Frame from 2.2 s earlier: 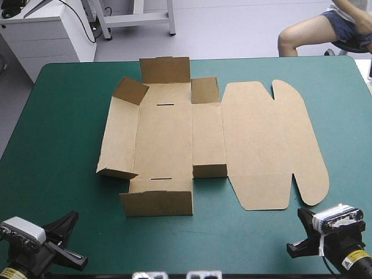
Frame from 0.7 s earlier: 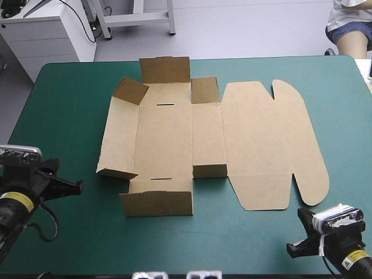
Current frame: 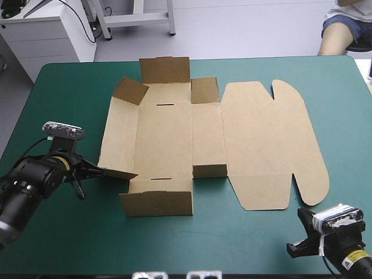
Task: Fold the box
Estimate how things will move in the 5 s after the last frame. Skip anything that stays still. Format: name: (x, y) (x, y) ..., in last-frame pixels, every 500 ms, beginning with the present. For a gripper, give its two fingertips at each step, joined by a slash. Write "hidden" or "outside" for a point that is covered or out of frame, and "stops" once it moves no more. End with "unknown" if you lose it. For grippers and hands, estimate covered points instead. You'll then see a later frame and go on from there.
brown cardboard box: (212, 142) (212, 142) (212, 142) (212, 142) (212, 142) (212, 142) (212, 140) (212, 135) (205, 169) (199, 184) (202, 186)
left gripper: (79, 157)/(82, 159) (90, 146)/(90, 149) (88, 140)/(87, 144) (109, 144)/(106, 148) (120, 148)/(112, 155) (130, 152)/(119, 161) (122, 153)/(118, 155) (127, 124)/(124, 123) (130, 116)/(127, 113) (148, 106)/(147, 102) (163, 107)/(163, 102)

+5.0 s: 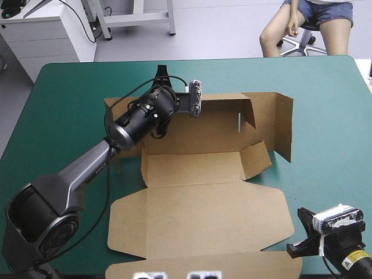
brown cardboard box: (200, 186) (210, 188) (211, 193) (208, 194) (206, 195) (206, 195) (205, 195) (198, 196) (193, 196) (191, 195) (190, 195)
left gripper: (162, 107)/(162, 102) (171, 111)/(171, 105) (167, 117)/(167, 112) (164, 122)/(164, 117) stops
right gripper: (299, 211)/(302, 208) (299, 211)/(302, 208) (299, 211)/(302, 208) (299, 210)/(302, 207) (303, 143)/(306, 140) (292, 118)/(295, 116) (277, 112)/(279, 110) (277, 131)/(279, 129) (276, 152)/(278, 149) (274, 167)/(276, 164) (267, 177)/(269, 173)

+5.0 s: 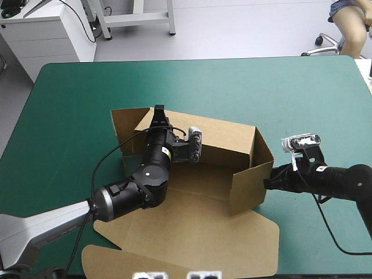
right gripper: (267, 177)/(269, 173) (258, 178)/(259, 174) (253, 185)/(256, 180) (251, 190)/(261, 180) (251, 197)/(263, 188) (264, 165)/(270, 161) (274, 141)/(277, 138) (274, 159)/(277, 156) (269, 174)/(272, 170) (260, 177)/(272, 170) (250, 182)/(267, 171)

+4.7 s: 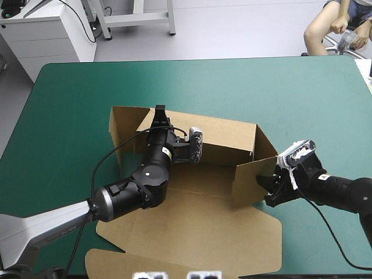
brown cardboard box: (189, 195) (188, 195) (188, 195) (188, 195) (186, 195) (185, 195) (184, 195) (193, 196) (198, 193) (197, 189) (196, 186)
left gripper: (162, 123)/(162, 118) (162, 123)/(162, 118) (162, 123)/(162, 118) (162, 123)/(162, 118) (162, 124)/(161, 114) (162, 126)/(160, 111) (162, 128)/(160, 108) (177, 141)/(177, 118) (189, 157)/(191, 137) (169, 167)/(171, 154) (129, 171)/(132, 164)
right gripper: (256, 178)/(274, 169) (245, 184)/(263, 172) (239, 182)/(259, 172) (235, 178)/(256, 171) (236, 172)/(255, 167) (237, 167)/(253, 163) (238, 162)/(252, 158) (236, 151)/(246, 149) (238, 145)/(246, 144) (239, 144)/(248, 143) (241, 144)/(249, 143)

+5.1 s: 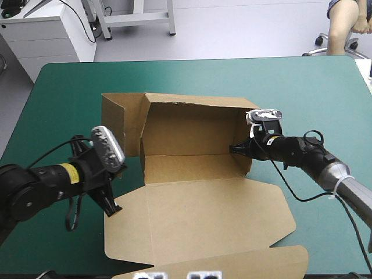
brown cardboard box: (196, 186) (196, 186) (197, 186) (211, 185) (221, 186) (227, 190) (221, 187) (217, 183) (217, 181) (216, 176) (216, 174)
left gripper: (120, 173)/(125, 166) (97, 187)/(101, 182) (77, 170)/(82, 164) (83, 165)/(88, 158) (86, 162)/(90, 154) (88, 159)/(92, 152) (90, 159)/(95, 152) stops
right gripper: (241, 144)/(249, 143) (241, 144)/(249, 143) (241, 143)/(250, 143) (252, 138)/(259, 137) (263, 136)/(269, 135) (267, 140)/(273, 139) (262, 138)/(268, 137) (258, 132)/(264, 131) (256, 129)/(268, 128) (251, 116)/(279, 117) (254, 119)/(283, 120)

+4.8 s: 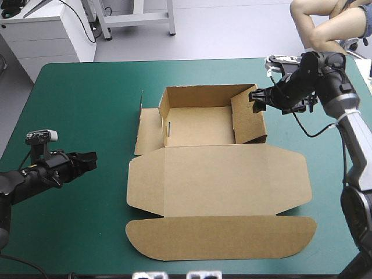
brown cardboard box: (216, 174) (216, 174) (216, 174) (216, 174) (214, 158) (211, 138) (209, 142) (216, 146) (226, 147) (232, 148) (235, 148)
left gripper: (91, 161)/(96, 153) (92, 162)/(97, 154) (92, 161)/(97, 154) (93, 161)/(98, 154) (95, 156)/(98, 150) (98, 149)/(98, 145) (105, 128)/(104, 124) (123, 109)/(123, 104) (142, 107)/(143, 102) (148, 109)/(150, 102) (148, 110)/(152, 102)
right gripper: (255, 112)/(284, 113) (254, 129)/(283, 130) (253, 131)/(275, 132) (252, 133)/(267, 133) (257, 117)/(268, 116) (263, 95)/(270, 95) (257, 94)/(264, 94) (259, 97)/(264, 96) (262, 99)/(268, 98) (265, 100)/(271, 99) (268, 101)/(273, 100)

